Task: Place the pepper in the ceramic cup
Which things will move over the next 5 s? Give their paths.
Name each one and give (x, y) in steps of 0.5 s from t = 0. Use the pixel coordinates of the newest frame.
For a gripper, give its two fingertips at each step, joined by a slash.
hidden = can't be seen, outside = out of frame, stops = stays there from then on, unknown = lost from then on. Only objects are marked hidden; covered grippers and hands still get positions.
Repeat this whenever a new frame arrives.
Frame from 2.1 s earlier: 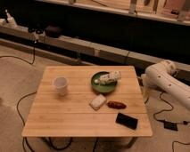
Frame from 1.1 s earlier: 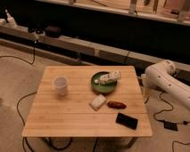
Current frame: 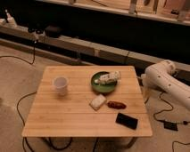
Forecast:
robot's right gripper: (145, 79)/(147, 98) (143, 80)/(145, 98) (135, 86)/(136, 104) (133, 88)/(135, 106) (124, 97)/(127, 115) (120, 100)/(124, 118) (115, 102)/(120, 120) (115, 100)/(119, 118) (115, 99)/(117, 116) (116, 101)/(117, 114) (114, 103)/(116, 114)

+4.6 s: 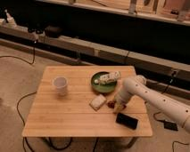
dark red pepper: (116, 105) (116, 106) (116, 106) (108, 103) (99, 99) (94, 97) (94, 97) (93, 96) (93, 96) (92, 95) (87, 89)
robot's right gripper: (116, 102)/(117, 114) (114, 104)/(115, 113) (114, 107)/(115, 111) (111, 104)/(112, 109) (93, 101)/(96, 106) (93, 100)/(95, 105) (92, 100)/(95, 105) (92, 100)/(95, 105) (91, 99)/(94, 104) (91, 99)/(94, 104) (84, 89)/(85, 95)

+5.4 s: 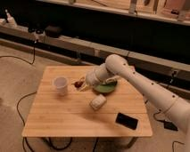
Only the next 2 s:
dark red pepper: (82, 84) (71, 79) (63, 73) (59, 74) (56, 74)
robot's right gripper: (80, 87)/(81, 92) (69, 81)/(69, 86) (62, 77)/(62, 81) (57, 75)/(57, 81) (54, 72)/(56, 87)

